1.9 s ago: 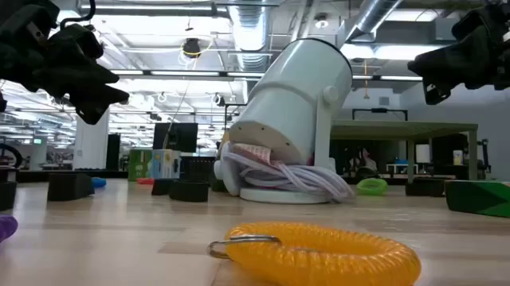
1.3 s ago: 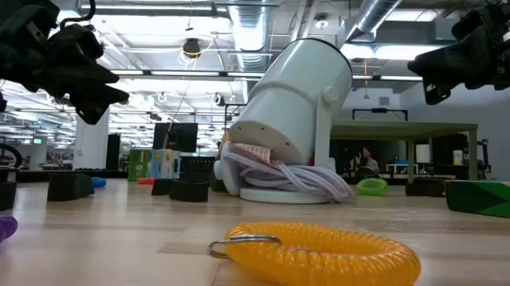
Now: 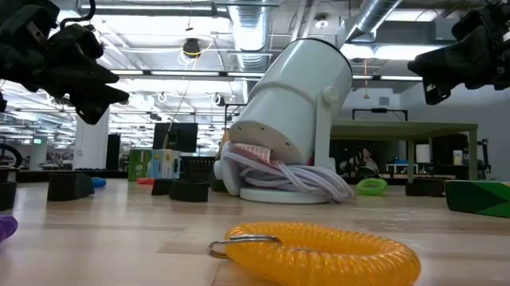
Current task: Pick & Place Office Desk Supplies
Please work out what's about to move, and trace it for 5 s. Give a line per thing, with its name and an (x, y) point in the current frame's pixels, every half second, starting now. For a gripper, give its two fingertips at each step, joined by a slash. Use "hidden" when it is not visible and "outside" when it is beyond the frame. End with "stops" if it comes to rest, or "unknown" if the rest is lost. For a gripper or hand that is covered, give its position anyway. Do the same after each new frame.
robot's left gripper: (128, 98)/(119, 82) (128, 98)/(119, 82) (132, 88)/(123, 71) (140, 49)/(133, 26) (143, 53)/(139, 30) (157, 63)/(157, 43) outside (155, 56)/(150, 40) (156, 127)/(147, 121) (153, 141)/(146, 138) (161, 130)/(146, 126)
robot's right gripper: (415, 60)/(409, 66) (415, 60)/(409, 66) (415, 60)/(409, 66) (415, 60)/(409, 66) (413, 56)/(407, 61) outside outside outside outside outside outside

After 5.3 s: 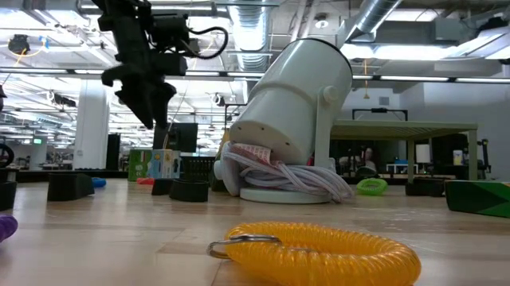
small green and blue carton: (155, 165) (155, 165) (155, 165) (155, 165) (155, 165) (156, 164) (178, 137) (221, 113) (242, 130) (235, 132) (227, 134)
robot's left gripper: (164, 129)/(153, 128) (157, 117)/(151, 118) (169, 135)/(164, 134) (164, 152)/(158, 152) (162, 162)/(158, 162) (163, 160)/(161, 160) (186, 131)/(185, 131) (224, 110)/(224, 108) (244, 120)/(246, 117) (225, 117)/(226, 113) (218, 126)/(221, 123)

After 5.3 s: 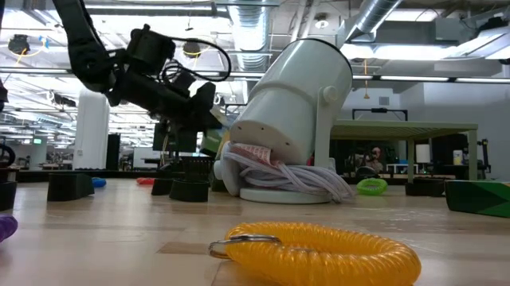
small green and blue carton: (222, 135) (212, 136) (206, 147) (208, 151) (215, 153) stops
robot's left gripper: (214, 128)/(219, 126) (201, 129)/(207, 127) (208, 143)/(215, 141) (204, 146)/(218, 141) (201, 112)/(216, 108) (220, 116)/(229, 111) (202, 92)/(211, 85) (207, 120)/(219, 116) (209, 132)/(223, 131) (207, 138)/(221, 136) (210, 144)/(220, 142)

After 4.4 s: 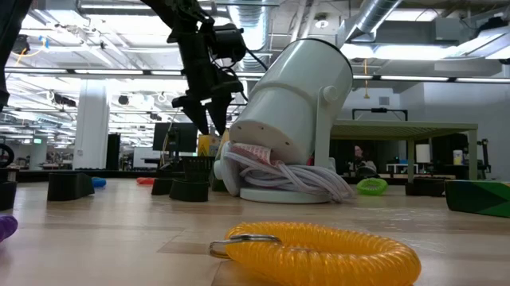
small green and blue carton: (214, 153) (215, 153) (216, 152) (219, 149) (224, 145) (226, 151) stops
robot's left gripper: (207, 136)/(221, 135) (210, 144)/(222, 142) (221, 148)/(224, 148) (224, 145)/(222, 147) (227, 137)/(224, 139) (225, 137)/(220, 139) (225, 124)/(222, 127) (220, 128)/(220, 128) (219, 144)/(219, 144) (218, 163)/(218, 163) (216, 169)/(216, 169)

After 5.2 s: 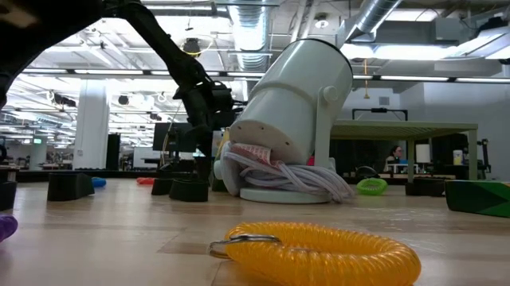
robot's left gripper: (222, 168)/(222, 168) (222, 168)/(222, 168) (224, 160)/(224, 160) (224, 159)/(224, 159) (219, 161)/(219, 161) (222, 160)/(221, 160) (223, 160)/(223, 160) (226, 106)/(226, 106) (237, 22)/(237, 22) outside outside
robot's right gripper: outside outside outside outside outside outside outside outside (374, 2)/(395, 25) (364, 89)/(365, 90) (347, 140)/(348, 140)

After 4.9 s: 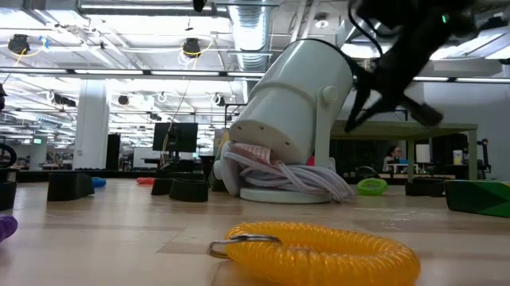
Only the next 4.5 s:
robot's left gripper: outside outside outside outside outside outside outside (166, 17)/(165, 10) (165, 69)/(160, 59) (199, 130)/(199, 136)
robot's right gripper: (345, 133)/(346, 133) (332, 157)/(332, 157) (320, 161)/(320, 161) (320, 162)/(320, 162) (330, 155)/(330, 155) (343, 105)/(343, 105) (369, 35)/(369, 35) outside outside outside

